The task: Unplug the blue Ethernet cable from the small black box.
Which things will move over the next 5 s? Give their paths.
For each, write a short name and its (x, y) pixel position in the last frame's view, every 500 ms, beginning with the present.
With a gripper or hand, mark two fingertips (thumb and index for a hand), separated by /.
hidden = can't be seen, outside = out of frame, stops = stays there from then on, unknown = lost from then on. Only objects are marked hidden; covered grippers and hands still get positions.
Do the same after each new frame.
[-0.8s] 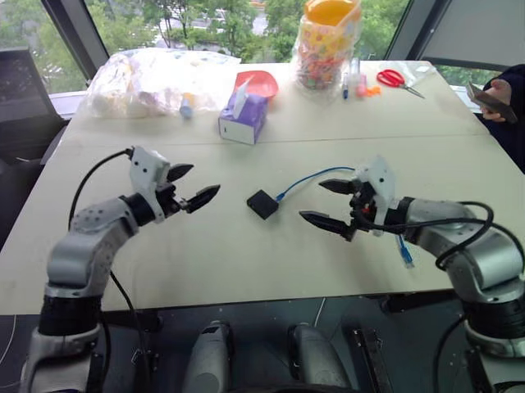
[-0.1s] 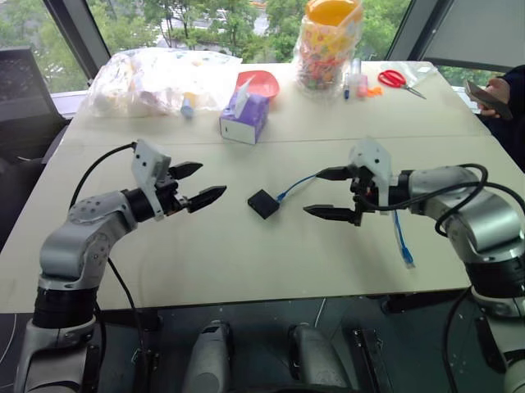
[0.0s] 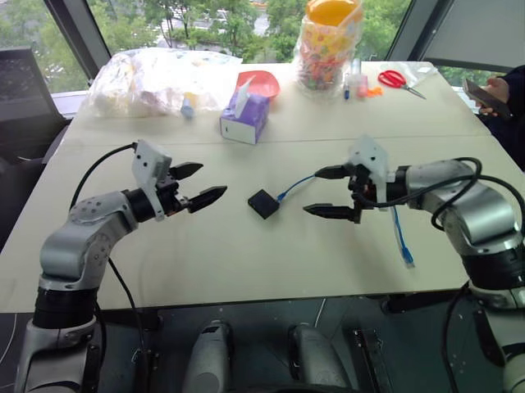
small black box: (263, 204) (263, 204) (262, 204) (257, 199) (242, 183) (232, 173) (221, 179) (217, 179) (217, 178) (217, 177) (214, 179)
blue Ethernet cable: (364, 174) (364, 174) hidden hidden hidden (342, 188) (335, 194) (332, 193) (332, 193) (332, 194) (338, 196)
left gripper: (203, 165)/(228, 187) (211, 179)/(233, 203) (205, 183)/(228, 207) (206, 183)/(230, 206) (225, 174)/(243, 193) (238, 171)/(250, 186) (230, 177)/(238, 190) (226, 176)/(235, 191) (226, 175)/(235, 190) (227, 174)/(235, 188) (222, 176)/(230, 191)
right gripper: (313, 174)/(302, 208) (281, 174)/(285, 207) (272, 189)/(276, 206) (264, 195)/(268, 201) (254, 182)/(257, 189) (248, 174)/(250, 182) (254, 174)/(255, 196) (251, 165)/(251, 190) (248, 169)/(245, 190) (244, 177)/(240, 193) (251, 177)/(248, 190)
human hand: (480, 88)/(469, 97) (486, 72)/(473, 93) (480, 77)/(468, 93) (478, 82)/(467, 96) (481, 93)/(470, 104) (483, 100)/(471, 109) (483, 101)/(472, 112) stops

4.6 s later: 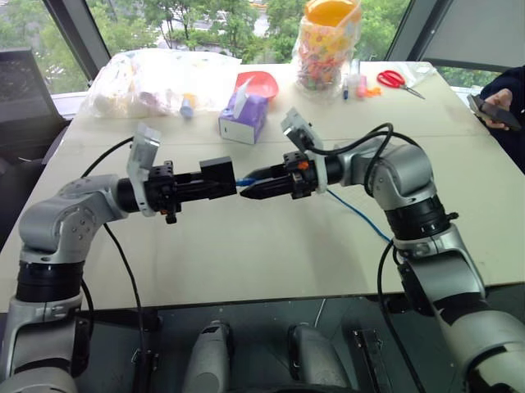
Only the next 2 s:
small black box: (218, 177) (212, 180) (207, 183) (208, 181) (234, 171)
blue Ethernet cable: (332, 194) (339, 197) (347, 199) (362, 189) (360, 181)
left gripper: (227, 174)/(235, 188) (221, 177)/(229, 191) (215, 180)/(222, 194) (215, 179)/(222, 191) (237, 169)/(244, 179)
right gripper: (244, 177)/(240, 194) (253, 177)/(250, 189) (262, 177)/(260, 185) (285, 159)/(279, 167) (306, 131)/(285, 147)

